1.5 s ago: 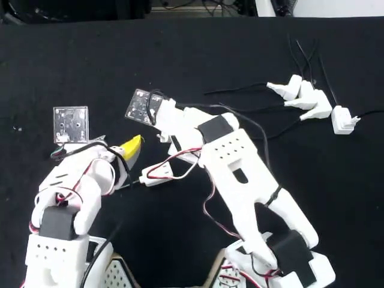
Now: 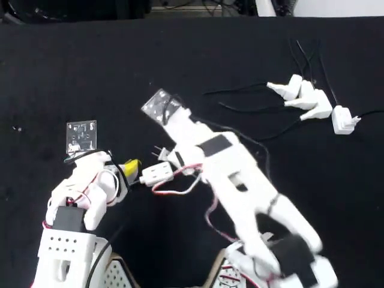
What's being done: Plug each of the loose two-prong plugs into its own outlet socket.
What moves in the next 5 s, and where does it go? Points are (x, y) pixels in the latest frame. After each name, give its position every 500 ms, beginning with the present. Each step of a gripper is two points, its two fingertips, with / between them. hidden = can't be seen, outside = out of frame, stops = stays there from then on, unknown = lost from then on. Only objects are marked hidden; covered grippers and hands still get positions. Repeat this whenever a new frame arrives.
white two-prong plug with black cord: (169, 157) (168, 160) (167, 162) (167, 160) (167, 158) (164, 155) (158, 152) hidden hidden hidden hidden
left gripper: (139, 160)/(115, 163) (139, 160)/(115, 163) (139, 160)/(115, 163) (139, 160)/(115, 163) (139, 160)/(115, 163) (138, 156)/(113, 157) (137, 150)/(109, 148) (143, 148)/(115, 147) (144, 151)/(115, 149) (144, 151)/(117, 151) (138, 156)/(114, 156)
right gripper: (167, 160)/(174, 150) (165, 165)/(172, 154) (163, 167)/(171, 156) (164, 165)/(170, 154) (164, 162)/(170, 152) (162, 160)/(168, 149) (159, 157)/(163, 145) (158, 158)/(161, 146) (157, 163)/(160, 151) stops

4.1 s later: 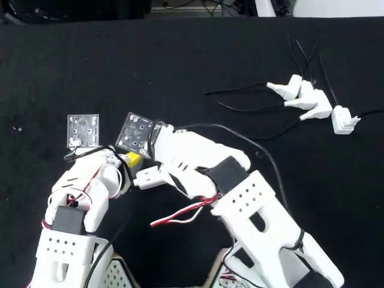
white two-prong plug with black cord: hidden hidden (157, 157) (156, 148) (156, 145) (155, 149) (154, 153) (151, 157) (149, 160) (147, 162) (146, 162)
left gripper: (143, 151)/(115, 149) (144, 151)/(117, 151) (135, 159)/(111, 159) (124, 170)/(107, 170) (121, 174)/(107, 174) stops
right gripper: (157, 164)/(160, 152) (156, 161)/(161, 150) (155, 161)/(161, 150) (153, 153)/(161, 144) (150, 150)/(161, 142) (150, 154)/(160, 146) (149, 157)/(159, 149) (146, 160)/(157, 153) (144, 163)/(155, 156) (142, 165)/(152, 157) (141, 165)/(151, 158)

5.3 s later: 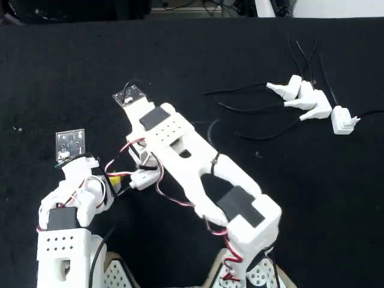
left gripper: (121, 176)/(107, 175) (119, 175)/(105, 175) (117, 174)/(103, 175) (117, 174)/(103, 175) (117, 174)/(103, 175) (117, 174)/(102, 175) (116, 174)/(102, 175) (115, 174)/(101, 175) (112, 174)/(98, 175) (110, 174)/(95, 176) (109, 175)/(94, 176)

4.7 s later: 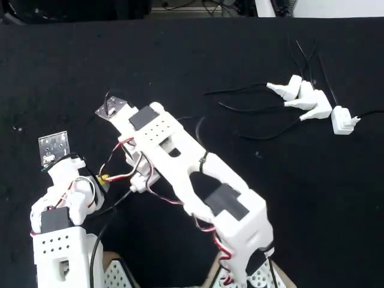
white two-prong plug with black cord: (141, 165) (140, 164) (141, 169) (142, 173) (152, 182) (165, 195) (165, 199) (165, 195) (170, 188) (175, 183) (173, 177)
right gripper: (136, 169)/(146, 160) (135, 168)/(145, 160) (136, 171)/(146, 163) (136, 174)/(147, 166) (145, 183)/(155, 174) (159, 197)/(168, 187) (161, 203)/(170, 193) (160, 199)/(169, 189) (166, 192)/(175, 182) (170, 187)/(179, 177) (169, 182)/(177, 172)

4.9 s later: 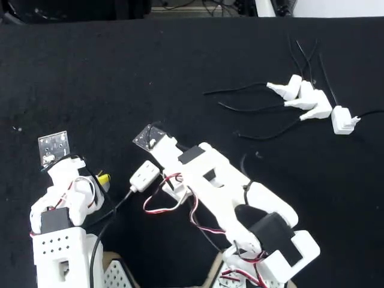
white two-prong plug with black cord: (175, 182) (167, 157) (158, 140) (148, 146) (147, 149) (151, 155) (158, 174) (164, 193) (166, 199) (166, 193) (168, 164)
left gripper: (109, 175)/(94, 176) (126, 149)/(100, 149) (139, 127)/(105, 125) (136, 128)/(104, 121) (133, 132)/(101, 127) (133, 135)/(102, 134) (131, 141)/(102, 141) (129, 148)/(103, 149) (129, 150)/(103, 151) (128, 154)/(104, 153) (130, 152)/(105, 151)
right gripper: (170, 187)/(179, 176) (164, 163)/(172, 152) (157, 146)/(163, 135) (149, 153)/(154, 141) (148, 155)/(154, 143) (152, 162)/(158, 150) (157, 181)/(163, 169) (163, 200)/(169, 188) (164, 204)/(170, 193) (164, 198)/(171, 187) (166, 170)/(173, 159)

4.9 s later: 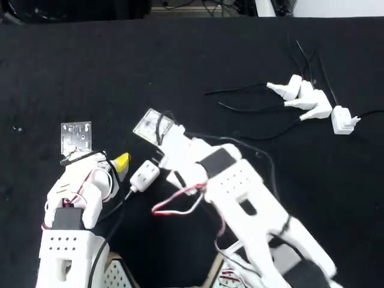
white two-prong plug with black cord: (169, 164) (166, 162) (164, 160) (161, 160) (160, 159) (160, 159) (161, 158) (161, 170) (152, 167) (150, 164) (149, 164)
left gripper: (128, 152)/(103, 152) (139, 149)/(111, 147) (149, 145)/(118, 141) (152, 145)/(121, 142) (152, 149)/(121, 146) (152, 152)/(121, 148) (128, 157)/(104, 155) (119, 188)/(107, 187) (115, 194)/(106, 194) stops
right gripper: (167, 170)/(173, 159) (165, 168)/(171, 157) (163, 167)/(169, 155) (161, 166)/(167, 154) (157, 165)/(163, 153) (156, 165)/(162, 153) (157, 164)/(163, 152) (160, 175)/(161, 163) (154, 172)/(152, 161) (152, 169)/(149, 158) (151, 170)/(148, 159)

